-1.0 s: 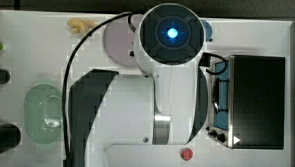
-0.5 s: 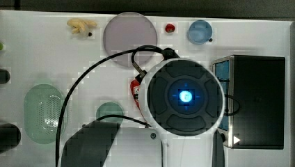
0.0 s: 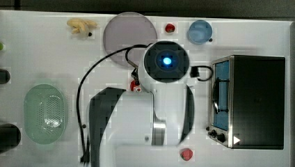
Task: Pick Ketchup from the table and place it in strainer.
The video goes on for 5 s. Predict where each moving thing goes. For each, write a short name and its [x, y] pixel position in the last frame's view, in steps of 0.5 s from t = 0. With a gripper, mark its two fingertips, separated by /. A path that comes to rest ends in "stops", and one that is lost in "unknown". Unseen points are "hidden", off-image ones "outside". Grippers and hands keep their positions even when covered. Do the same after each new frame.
red ketchup bottle: [144, 99] [144, 99] [144, 99] hidden hidden hidden hidden [77, 113] [61, 113] [51, 112] hidden
gripper: [165, 96]/[142, 81] [158, 99]/[136, 97] [155, 91]/[134, 93] [152, 98]/[134, 99] [149, 97]/[135, 99] [149, 90]/[134, 90] [124, 84]/[106, 84] [75, 104]/[57, 104] [44, 115]/[25, 114] [58, 116]/[35, 112] [75, 112]/[53, 104]

